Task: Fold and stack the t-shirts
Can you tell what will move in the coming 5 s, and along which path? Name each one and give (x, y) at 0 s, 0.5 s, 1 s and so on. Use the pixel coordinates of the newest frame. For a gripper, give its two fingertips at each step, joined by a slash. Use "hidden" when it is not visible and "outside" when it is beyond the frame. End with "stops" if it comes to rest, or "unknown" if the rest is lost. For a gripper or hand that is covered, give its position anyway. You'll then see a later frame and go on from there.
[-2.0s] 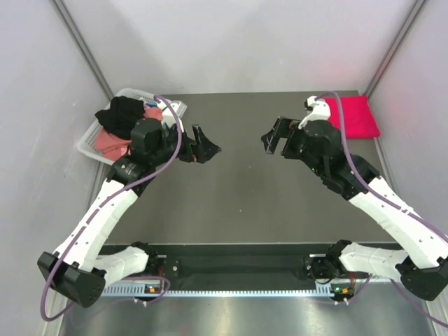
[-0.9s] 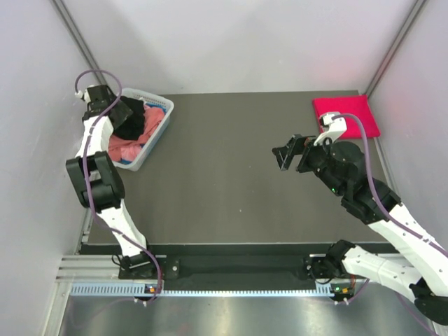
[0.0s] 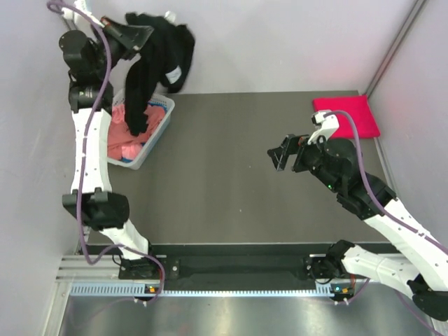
black t-shirt: (158, 62) (249, 156) (249, 165) (249, 165) (249, 165) (249, 165) (249, 165) (249, 165) (249, 165) (249, 113) (261, 105)
robot's left gripper: (151, 29)/(151, 29) (227, 164)/(230, 162) (199, 159)/(209, 153) (199, 162)/(208, 154) (192, 161)/(192, 161) (190, 151)/(199, 145) (210, 132)/(221, 124) (216, 125)/(224, 114) (221, 117)/(221, 117) (160, 43)/(160, 43) (143, 57)/(143, 57)
robot's right gripper: (270, 149)/(295, 145) (279, 149)/(306, 149) (297, 156)/(315, 164) (318, 171)/(329, 185) (328, 175)/(333, 183) (327, 168)/(327, 168) (319, 158)/(319, 158) (309, 159)/(309, 159) (312, 157)/(312, 157) (362, 73)/(362, 73) (384, 77)/(384, 77)

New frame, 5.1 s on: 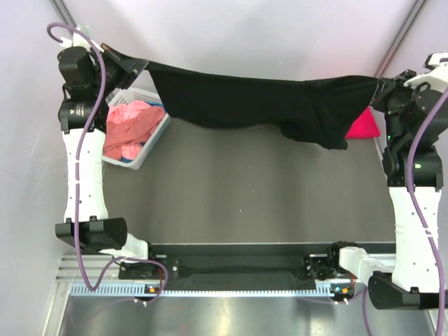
black t-shirt: (262, 104) (259, 119) (255, 116) (269, 94) (293, 92) (282, 172) (256, 169) (251, 156) (250, 154) (249, 159) (249, 167)
robot's left gripper: (145, 61)/(145, 61) (130, 51)/(130, 51) (145, 44)/(145, 44) (149, 25)/(149, 25) (115, 39)/(115, 39) (113, 65)/(113, 65) (160, 100)/(160, 100) (176, 96)/(176, 96) (176, 84)/(176, 84) (180, 93)/(180, 93) (178, 112)/(178, 112)
robot's right gripper: (385, 77)/(385, 77) (429, 69)/(430, 69) (369, 36)/(370, 36) outside (446, 47)/(447, 47) outside (340, 76)/(341, 76) (314, 69)/(314, 69) (314, 69)/(314, 69) (319, 86)/(319, 86) (320, 128)/(321, 128)

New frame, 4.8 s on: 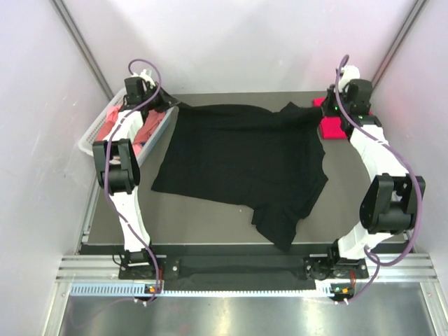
black t-shirt: (249, 163) (249, 172) (249, 175) (249, 175) (261, 176) (265, 176) (265, 176) (263, 178) (261, 181) stops
robot's left gripper: (179, 102)/(179, 102) (179, 125)/(179, 125) (173, 137)/(179, 134) (186, 157)/(194, 155) (181, 182)/(191, 178) (176, 196)/(185, 192) (175, 197)/(181, 194) (159, 194)/(167, 189) (160, 175)/(167, 168) (174, 194)/(178, 191) (168, 197)/(172, 193)
robot's right gripper: (323, 104)/(323, 104) (320, 153)/(320, 153) (319, 166)/(327, 170) (323, 182)/(328, 187) (343, 182)/(343, 183) (346, 168)/(351, 172) (290, 170)/(297, 171) (264, 204)/(270, 203) (266, 215)/(272, 214) (293, 165)/(300, 168) (324, 162)/(329, 167)

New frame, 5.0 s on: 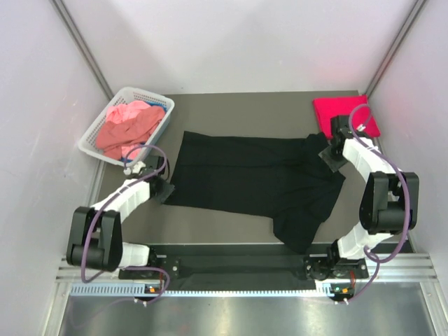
robot's left gripper: (166, 199)/(170, 194) (166, 182)/(172, 176) (184, 164)/(191, 157) (183, 160)/(189, 151) (176, 164)/(180, 156) (178, 165)/(181, 157) (184, 167)/(187, 160) (175, 164)/(179, 157) (182, 166)/(185, 160) (184, 168)/(187, 163) (185, 163)/(185, 163)
robot's right gripper: (325, 163)/(330, 168) (317, 162)/(322, 168) (322, 165)/(327, 173) (331, 176)/(334, 182) (332, 178)/(332, 179) (333, 176)/(333, 177) (333, 175)/(333, 176) (334, 174)/(335, 175) (335, 174)/(335, 175) (336, 173)/(336, 173) (339, 172)/(339, 172)

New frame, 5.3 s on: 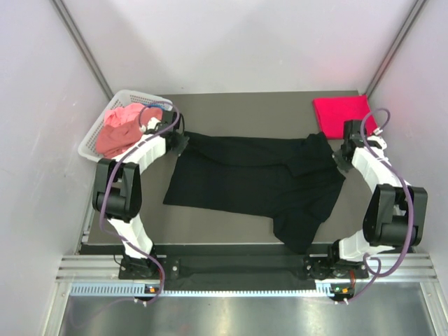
black t-shirt: (261, 181) (261, 178) (260, 171) (260, 164) (260, 165) (258, 163) (258, 166) (259, 173) (260, 175) (260, 177) (260, 179)
robot's left gripper: (185, 148)/(185, 148) (183, 116)/(183, 116) (184, 106)/(184, 106) (181, 101)/(181, 101) (183, 103)/(183, 103) (182, 84)/(182, 84) (185, 95)/(185, 95) (180, 113)/(180, 113) (179, 132)/(179, 132) (180, 144)/(180, 144) (178, 147)/(178, 147)
robot's right gripper: (341, 164)/(341, 165) (338, 122)/(338, 122) (331, 97)/(331, 97) (342, 87)/(342, 87) (349, 95)/(349, 95) (342, 97)/(342, 97) (336, 103)/(336, 104) (336, 131)/(337, 131) (337, 152)/(337, 152) (335, 159)/(336, 160) (334, 161)/(334, 161)

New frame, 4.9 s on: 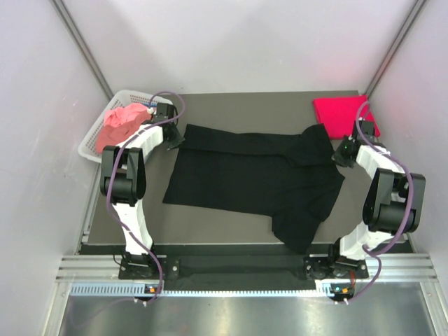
robot's left gripper: (178, 146)/(178, 146) (177, 150)/(177, 150) (175, 143)/(180, 141) (196, 132)/(201, 130) (196, 130)/(200, 127) (191, 128)/(195, 126) (190, 128)/(195, 126) (236, 137)/(241, 135) (278, 162)/(283, 161) (285, 166)/(289, 164) (288, 162)/(292, 160)
robot's right gripper: (334, 162)/(334, 162) (333, 167)/(333, 168) (330, 163)/(336, 167) (324, 135)/(333, 138) (324, 133)/(326, 134) (332, 138)/(332, 139) (334, 138)/(339, 142) (335, 150)/(339, 153) (323, 150)/(328, 153) stops

